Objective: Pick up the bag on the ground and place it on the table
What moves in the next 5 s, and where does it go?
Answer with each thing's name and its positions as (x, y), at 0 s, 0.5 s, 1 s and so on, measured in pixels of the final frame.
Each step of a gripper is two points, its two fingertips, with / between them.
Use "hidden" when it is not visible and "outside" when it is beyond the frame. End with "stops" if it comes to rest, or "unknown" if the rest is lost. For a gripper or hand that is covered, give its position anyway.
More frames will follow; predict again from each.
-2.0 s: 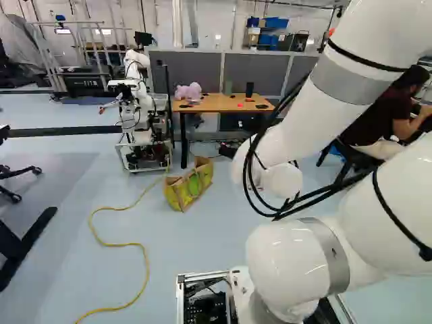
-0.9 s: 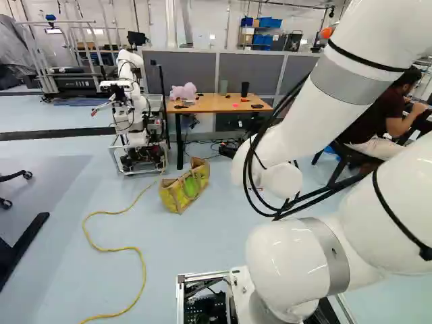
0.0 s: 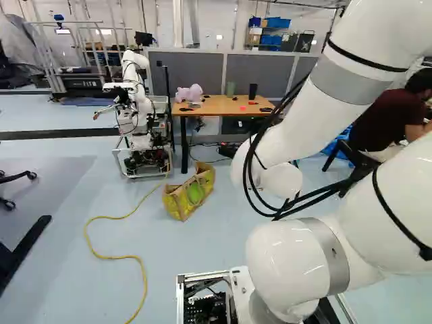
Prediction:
yellow and tan tote bag: (189, 191) (205, 194) (206, 200) (207, 210) (209, 221) (213, 229) (217, 236) (220, 240) stops
robot's right gripper: (223, 145)/(253, 144) (223, 145)/(253, 144) (223, 145)/(253, 144) (223, 145)/(253, 144) (223, 145)/(253, 144) (223, 145)/(253, 144) (223, 145)/(253, 144) (222, 145)/(251, 144) (222, 154)/(250, 154) (221, 166)/(249, 167) (220, 178)/(248, 179)

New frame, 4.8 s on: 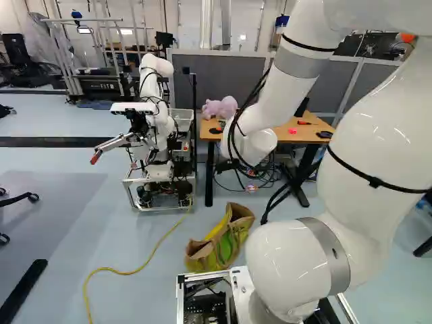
robot's right gripper: (221, 173)/(248, 174) (218, 181)/(246, 182) (217, 183)/(243, 184) (216, 187)/(242, 190) (216, 190)/(241, 198) (217, 193)/(239, 206) (217, 197)/(238, 210) (217, 202)/(237, 214) (216, 206)/(237, 219) (216, 210)/(236, 222) (216, 214)/(235, 226)

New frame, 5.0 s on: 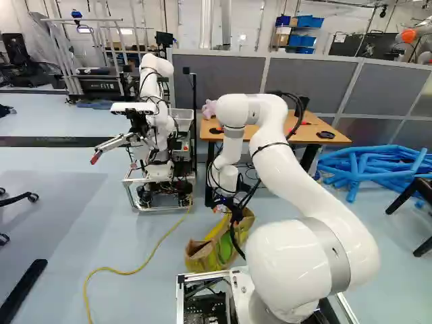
yellow and tan tote bag: (220, 240) (220, 240) (220, 240) (220, 240) (220, 240) (220, 241) (221, 239) (222, 238) (223, 235) (225, 232) (226, 228)
robot's right gripper: (216, 214)/(235, 226) (215, 218)/(234, 230) (215, 222)/(234, 234) (215, 225)/(233, 237) (215, 229)/(232, 240) (221, 234)/(225, 237) (223, 233)/(224, 234) (223, 229)/(225, 230) (223, 226)/(225, 226) (224, 222)/(226, 222) (224, 218)/(226, 218)

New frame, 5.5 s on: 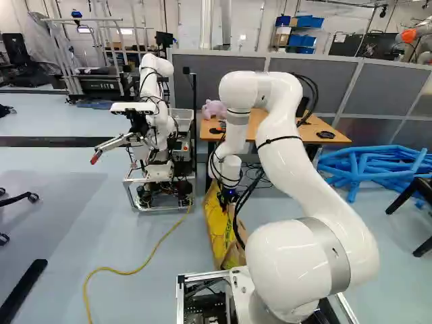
yellow and tan tote bag: (226, 225) (226, 222) (226, 218) (226, 214) (227, 209) (227, 205) (227, 201) (229, 195) (230, 189) (231, 183) (233, 177)
robot's right gripper: (225, 214)/(227, 214) (225, 210)/(227, 210) (226, 205)/(228, 205) (226, 199)/(228, 199) (226, 195)/(228, 195) (226, 191)/(229, 191) (227, 187)/(229, 187) (228, 183)/(230, 183) (229, 176)/(231, 176) (230, 171)/(233, 171) (231, 165)/(234, 165)

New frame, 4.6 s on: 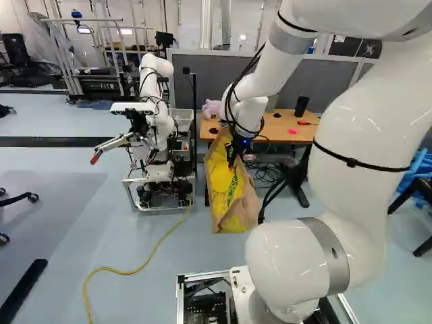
yellow and tan tote bag: (232, 182) (234, 176) (234, 170) (235, 164) (236, 158) (237, 152) (238, 145) (240, 138) (242, 132) (245, 126) (247, 119)
robot's right gripper: (230, 170)/(233, 170) (231, 164)/(234, 164) (232, 158)/(235, 159) (234, 153)/(236, 153) (235, 147)/(237, 147) (236, 140)/(238, 141) (237, 134)/(240, 134) (238, 127)/(241, 128) (240, 121)/(242, 121) (241, 114)/(244, 114) (243, 106)/(246, 107)

